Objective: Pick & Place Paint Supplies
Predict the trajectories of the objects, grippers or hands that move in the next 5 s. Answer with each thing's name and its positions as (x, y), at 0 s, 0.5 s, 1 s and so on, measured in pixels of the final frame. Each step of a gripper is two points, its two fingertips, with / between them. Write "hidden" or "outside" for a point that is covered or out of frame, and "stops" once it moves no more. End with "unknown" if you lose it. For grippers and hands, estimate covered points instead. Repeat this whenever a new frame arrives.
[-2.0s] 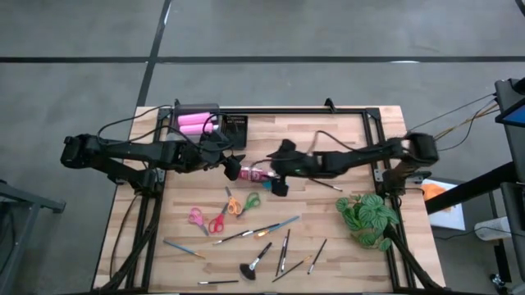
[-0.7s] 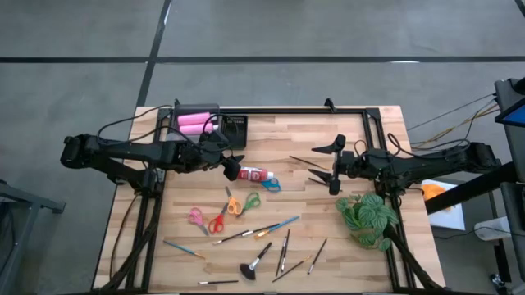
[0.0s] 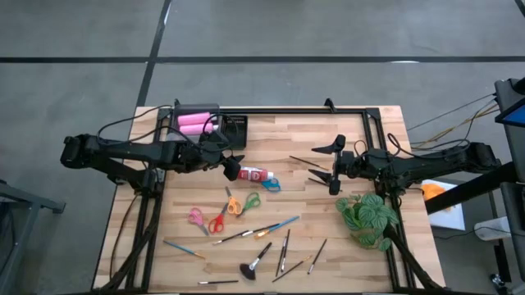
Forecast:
red paint bottle with white cap: (255, 175) (255, 175) (255, 175) (255, 175) (255, 175) (255, 174) (255, 172) (242, 154) (217, 128) (203, 119) (199, 119)
robot's left gripper: (233, 145)/(244, 156) (244, 165)/(246, 182) (257, 170)/(257, 186) (261, 168)/(261, 183) (259, 167)/(259, 182) (259, 170)/(259, 181) (259, 170)/(259, 179) (246, 151)/(247, 161) (216, 125)/(220, 135) (198, 109)/(203, 117) (198, 106)/(203, 114)

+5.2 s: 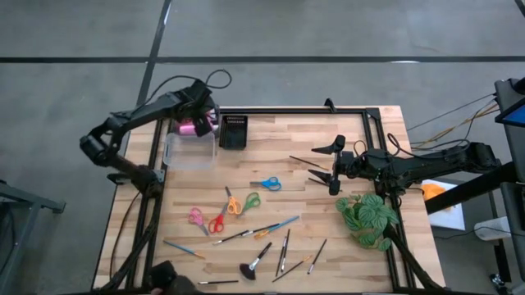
robot's left gripper: (198, 110)/(202, 118) (203, 115)/(206, 123) (203, 113)/(208, 125) (202, 110)/(207, 123) (201, 108)/(209, 120) (215, 126)/(223, 138) (231, 151)/(238, 165) (233, 174)/(238, 190) (232, 199)/(234, 216) (233, 211)/(235, 227) (233, 219)/(236, 235)

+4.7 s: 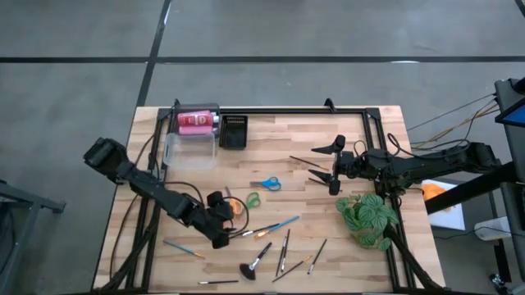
thin black paintbrush: (231, 237) (231, 237) (231, 237) (228, 234) (227, 232) (227, 230) (226, 228) (226, 228) (228, 226) (232, 223) (232, 216)
robot's left gripper: (234, 214)/(236, 230) (233, 223)/(236, 238) (231, 221)/(234, 237) (228, 217)/(231, 232) (228, 220)/(230, 229) (229, 222)/(229, 226) (229, 223)/(229, 224) (230, 224)/(230, 224) (233, 223)/(233, 223) (237, 222)/(237, 222) (244, 216)/(244, 216)

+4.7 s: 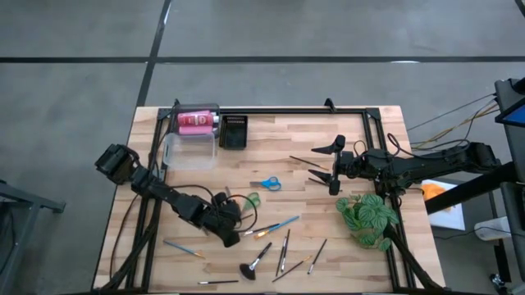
thin black paintbrush: (234, 221) (230, 212) (226, 199) (220, 174) (210, 152) (203, 148) (200, 147) (199, 149) (197, 153) (196, 159) (197, 162)
robot's left gripper: (241, 220)/(241, 220) (244, 216)/(244, 216) (237, 196)/(237, 196) (222, 171)/(222, 171) (202, 153)/(202, 153) (192, 145)/(192, 146) (196, 144)/(196, 144) (196, 144)/(196, 144) (198, 149)/(198, 149) (198, 154)/(198, 155) (199, 152)/(199, 156)

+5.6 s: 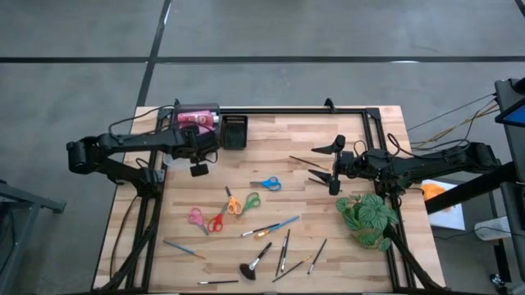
robot's left gripper: (201, 148)/(202, 153) (208, 150)/(212, 154) (210, 184)/(212, 188) (199, 221)/(202, 225) (195, 243)/(197, 247) (190, 252)/(191, 257) (192, 252)/(191, 258) (192, 248)/(191, 254) (192, 248)/(191, 254) stops

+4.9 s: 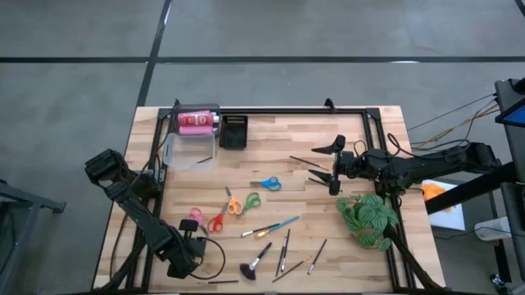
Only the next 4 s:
robot's left gripper: (193, 250)/(193, 251) (195, 250)/(195, 250) (200, 250)/(200, 250) (211, 243)/(211, 243) (220, 221)/(220, 221) (220, 189)/(220, 189) (202, 164)/(202, 164) (198, 152)/(198, 152) (198, 151)/(198, 151)

